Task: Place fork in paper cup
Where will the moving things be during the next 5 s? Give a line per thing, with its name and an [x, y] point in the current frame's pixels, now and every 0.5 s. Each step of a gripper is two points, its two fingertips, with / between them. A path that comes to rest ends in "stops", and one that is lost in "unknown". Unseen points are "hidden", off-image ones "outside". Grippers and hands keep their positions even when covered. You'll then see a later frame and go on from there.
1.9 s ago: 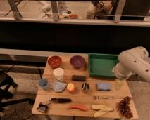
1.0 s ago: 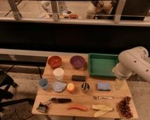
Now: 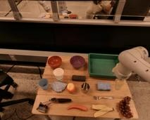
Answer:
robot's right gripper: [117, 88]/[113, 71] [117, 88]/[113, 71] [117, 88]/[113, 71] [117, 94]/[112, 76] [113, 97]/[108, 79] [112, 101]/[106, 83] [109, 103]/[104, 86] [110, 106]/[105, 89] [109, 105]/[104, 88] stops

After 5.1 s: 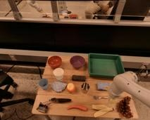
robot's right gripper: [109, 105]/[104, 88] [108, 104]/[103, 88] [106, 103]/[101, 88] [107, 102]/[102, 87] [107, 102]/[102, 87] [107, 103]/[103, 89] [106, 103]/[102, 89] [106, 103]/[102, 90] [105, 102]/[101, 91] [104, 100]/[101, 91] [104, 98]/[102, 92]

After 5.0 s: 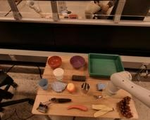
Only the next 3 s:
metal fork: [104, 97] [105, 97] [106, 95] [104, 94] [102, 92] [99, 91] [97, 90]
robot's right gripper: [104, 98]/[102, 92] [105, 96]/[104, 94] [106, 93]/[106, 92] [108, 90]/[108, 89] [109, 88]/[109, 86] [105, 88]/[104, 87] [99, 89]/[98, 88]

